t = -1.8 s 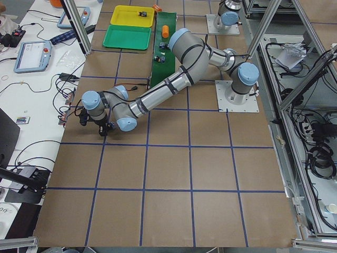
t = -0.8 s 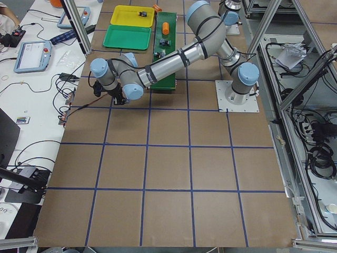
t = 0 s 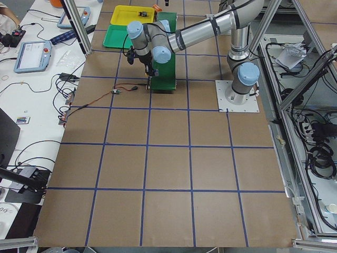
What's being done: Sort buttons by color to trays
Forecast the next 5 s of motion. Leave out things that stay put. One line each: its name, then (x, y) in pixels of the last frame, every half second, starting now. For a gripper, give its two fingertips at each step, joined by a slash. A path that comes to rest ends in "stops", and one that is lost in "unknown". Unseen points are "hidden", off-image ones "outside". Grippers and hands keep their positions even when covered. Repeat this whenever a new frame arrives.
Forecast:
yellow push button: (153, 73) (159, 71) (159, 70) (159, 69) (159, 68) (159, 66) (159, 64) (160, 62) (160, 61) (160, 59) (160, 58)
green push button: hidden hidden hidden hidden (166, 35) hidden hidden hidden hidden hidden (138, 34)
green push button: hidden hidden hidden hidden (161, 46) (161, 44) (161, 43) (161, 41) (161, 40) (161, 39) (161, 37)
orange cylinder: hidden (166, 24) (166, 23) (166, 22) (166, 21) (166, 19) (166, 18) (166, 17) (166, 15) stops
robot's left gripper: (152, 76)/(152, 72) (159, 73)/(159, 70) (156, 72)/(156, 62) (148, 52)/(150, 41) (144, 41)/(147, 31) (145, 40)/(147, 30) (145, 39)/(148, 29) (146, 39)/(148, 29) stops
robot's right gripper: (167, 7)/outside (161, 17)/(163, 9) (160, 29)/(161, 21) (160, 36)/(161, 28) (163, 37)/(164, 30) (165, 35)/(166, 31) (155, 27)/(157, 23) (141, 25)/(142, 22) (137, 30)/(138, 27) (137, 32)/(139, 28) (141, 27)/(143, 20)

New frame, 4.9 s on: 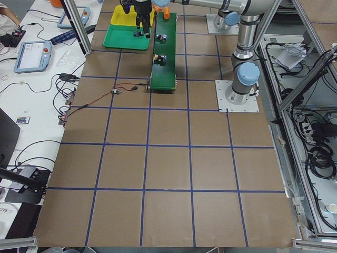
yellow push button: (160, 58) (160, 56) (160, 55) (161, 53) (161, 51) (161, 50) (161, 48) (161, 46) (161, 45) (161, 43) (161, 41)
green push button: (161, 37) (161, 36) (161, 35) (161, 33) (162, 32) hidden hidden hidden (137, 34) (137, 38) (137, 38)
robot's right gripper: (139, 29)/(141, 22) (153, 24)/(154, 17) (164, 28)/(165, 21) (166, 31)/(167, 25) (166, 35)/(167, 28) (166, 34)/(167, 30) (158, 28)/(159, 25) (143, 29)/(144, 26) (141, 35)/(141, 31) (141, 34)/(142, 28) (149, 23)/(150, 16)

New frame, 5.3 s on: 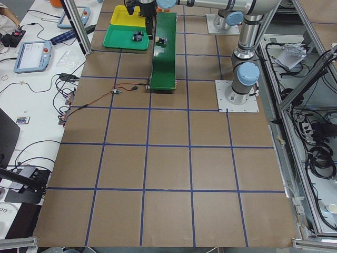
yellow push button: (161, 41) (161, 39) (161, 37) (161, 36) (159, 30) (157, 25) (155, 19) (150, 18) (145, 16) (141, 15) (140, 18)
robot's right gripper: (155, 17)/(157, 9) (163, 18)/(165, 10) (165, 28)/(166, 21) (167, 35)/(168, 28) (166, 38)/(167, 31) (168, 35)/(168, 32) (159, 24)/(159, 21) (147, 13)/(148, 10) (145, 14)/(145, 11) (144, 14)/(146, 9) (145, 8)/(147, 0)

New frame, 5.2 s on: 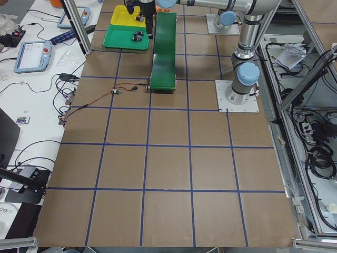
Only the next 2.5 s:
robot's right gripper: (147, 4)/outside outside outside outside outside outside

